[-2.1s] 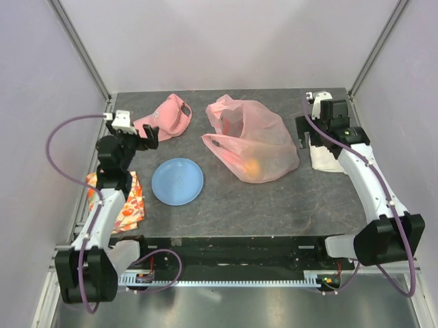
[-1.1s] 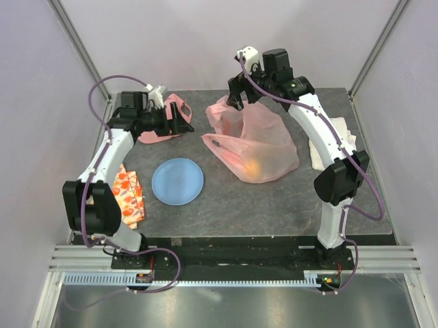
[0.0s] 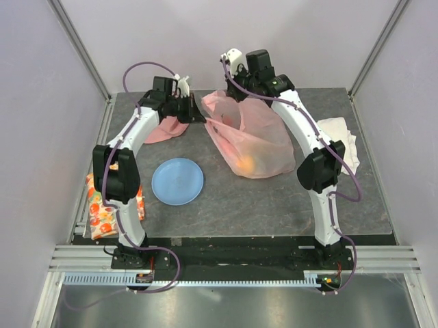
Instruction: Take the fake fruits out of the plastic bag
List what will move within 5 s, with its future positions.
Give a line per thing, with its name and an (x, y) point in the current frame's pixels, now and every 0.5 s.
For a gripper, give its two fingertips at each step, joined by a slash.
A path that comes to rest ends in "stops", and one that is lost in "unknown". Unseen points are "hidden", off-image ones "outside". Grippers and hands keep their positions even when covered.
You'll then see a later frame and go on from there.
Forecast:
pink plastic bag: (250, 137) (244, 107) (244, 108) (243, 108) (242, 108) (241, 106) (241, 97) (241, 84) (249, 113) (249, 109) (251, 109)
robot's left gripper: (205, 121)/(205, 121) (206, 60)/(206, 60) (204, 97)/(205, 97) (200, 84)/(212, 85) (215, 76)/(228, 78) (211, 68)/(215, 68) (211, 48)/(211, 48) (209, 73)/(209, 73) (201, 110)/(212, 115) (231, 81)/(245, 87) (246, 78)/(247, 79)
robot's right gripper: (227, 94)/(227, 94) (261, 57)/(273, 50) (236, 70)/(255, 59) (241, 70)/(260, 62) (249, 75)/(249, 75) (250, 74)/(250, 74) (260, 52)/(260, 52) (277, 81)/(277, 81) (267, 134)/(281, 129) (254, 123)/(271, 116) (253, 117)/(270, 112)

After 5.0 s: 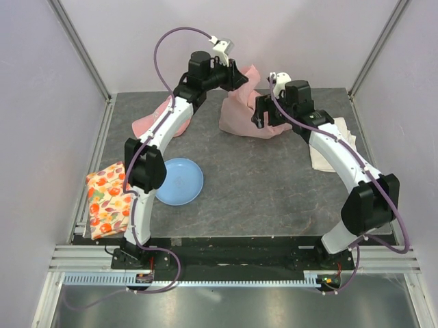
pink plastic bag: (250, 109) (251, 103) (251, 98) (246, 117) (240, 135) (238, 135) (234, 137) (246, 149) (249, 154) stops
bumpy light green fruit: hidden hidden hidden (236, 119) (228, 136) (228, 136) (231, 139) hidden hidden (241, 151) (242, 149)
dark red grapes: hidden hidden hidden (263, 120) (257, 139) hidden hidden (268, 159) hidden hidden (270, 157)
robot's left gripper: (245, 78)/(248, 79) (237, 85)/(237, 85) (217, 53)/(217, 53) (207, 119)/(207, 119) (202, 145)/(202, 145) (200, 141)/(200, 141) (195, 151)/(195, 151) (192, 167)/(192, 167) (205, 146)/(205, 146) (208, 144)/(208, 144) (209, 145)/(209, 145)
robot's right gripper: (253, 119)/(270, 114) (255, 104)/(270, 101) (268, 61)/(268, 61) (280, 119)/(280, 119) (268, 112)/(283, 102) (229, 139)/(231, 137) (243, 136)/(247, 135) (283, 154)/(294, 149) (253, 167)/(263, 157) (253, 183)/(260, 172) (244, 156)/(255, 147)

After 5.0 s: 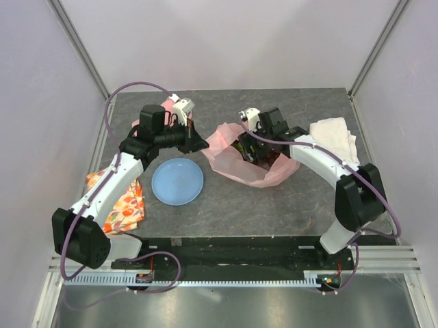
bumpy light green fruit: (242, 149) (243, 147) (243, 145) (236, 140) (222, 139) (182, 170) (183, 166) (180, 168) (178, 170) (181, 172) (182, 177)
dark red grapes: (270, 157) (265, 157) (260, 156) (261, 152) (263, 148) hidden (263, 146) (262, 147) (262, 148) (261, 149) hidden
robot's left gripper: (209, 145)/(209, 145) (209, 143)/(209, 143) (207, 142)/(207, 142) (206, 141)/(206, 141) (185, 121)/(199, 126) (141, 132)/(158, 133) (145, 141)/(160, 141) (151, 129)/(165, 131) (197, 139)/(208, 150) (215, 156)/(221, 168) (218, 157)/(218, 157)
robot's right gripper: (244, 156)/(256, 147) (240, 145)/(255, 140) (240, 150)/(254, 146) (245, 142)/(257, 137) (221, 146)/(225, 132) (185, 177)/(185, 164) (187, 172)/(191, 158) (200, 165)/(205, 146) (236, 145)/(243, 135) (240, 146)/(248, 139) (230, 136)/(240, 128)

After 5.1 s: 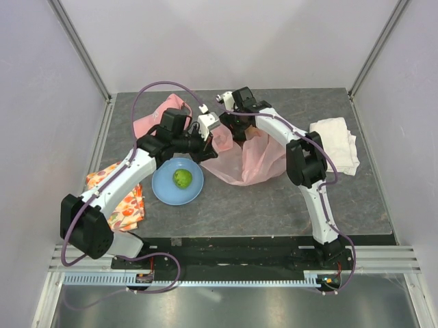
bumpy light green fruit: (182, 178) (182, 178) (182, 177) (182, 177) (182, 177) (181, 180) (179, 187) (178, 193) stops
dark green avocado: hidden (245, 136) (252, 139) (220, 144) (190, 152) (183, 163) (174, 171) (166, 179) (167, 185) stops
robot's left gripper: (218, 155)/(218, 155) (217, 148)/(217, 148) (214, 125)/(214, 125) (172, 108)/(172, 108) (158, 119)/(158, 119) (163, 120)/(163, 120) (163, 120)/(163, 120) (163, 119)/(163, 119) (163, 119)/(163, 119) (157, 104)/(167, 106) (207, 134)/(218, 144)
robot's right gripper: (229, 136)/(240, 127) (235, 140)/(244, 132) (248, 138)/(257, 128) (190, 147)/(194, 135) (182, 156)/(190, 147) (174, 171)/(181, 161) (166, 174)/(173, 164) (155, 183)/(163, 173) (153, 187)/(164, 177) (164, 156)/(175, 145) (227, 145)/(240, 136)

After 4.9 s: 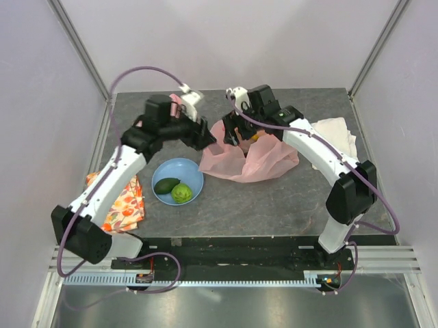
pink plastic bag: (248, 150) (252, 147) (251, 151) (256, 153) (252, 152) (248, 148) (247, 143) (247, 139) (248, 139) stops
round yellow fruit: (256, 133) hidden (253, 133) (247, 135) (238, 138) (235, 138) (243, 124) (229, 124) (186, 146) (148, 164) (156, 165)
robot's left gripper: (204, 131)/(215, 139) (215, 149)/(224, 162) (223, 157)/(223, 157) (231, 138)/(231, 138) (229, 136)/(229, 136) (229, 137)/(229, 137) (220, 132)/(220, 132) (209, 126)/(221, 132) (156, 103)/(180, 107) (133, 126)/(156, 125) (138, 128)/(160, 126)
robot's right gripper: (225, 141)/(238, 132) (260, 152)/(274, 149) (272, 173)/(287, 168) (250, 143)/(262, 137) (236, 137)/(253, 130) (231, 140)/(243, 134) (244, 124)/(255, 119) (234, 121)/(242, 114) (177, 160)/(177, 146) (153, 169)/(153, 156) (157, 167)/(158, 153)

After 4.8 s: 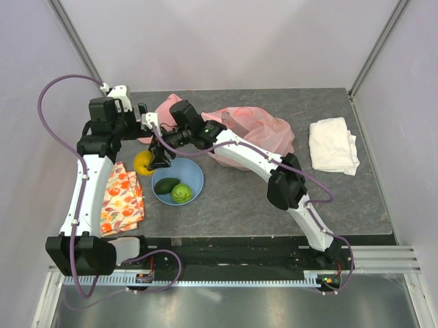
pink plastic bag: (250, 137) (250, 139) (250, 142) (249, 143) (249, 144) (249, 145) (249, 145) (249, 147) (245, 144) (246, 146) (247, 148)
round yellow fruit: (145, 163) (175, 168) (177, 166) (172, 166) (170, 167) stops
robot's left gripper: (130, 127)/(153, 125) (144, 125)/(164, 122) (147, 108)/(167, 107) (145, 108)/(165, 106) (145, 108)/(165, 106) (146, 100)/(165, 98) (190, 121)/(205, 132) (224, 157)/(230, 167) (213, 155)/(213, 155) (212, 154)/(212, 154) (208, 150)/(208, 150)
robot's right gripper: (150, 167)/(150, 153) (180, 171)/(184, 159) (177, 167)/(183, 157) (170, 169)/(177, 160) (168, 172)/(177, 160) (181, 155)/(191, 143) (226, 122)/(241, 109) (256, 162)/(273, 150) (272, 166)/(288, 150) (239, 149)/(245, 140) (274, 159)/(276, 155)

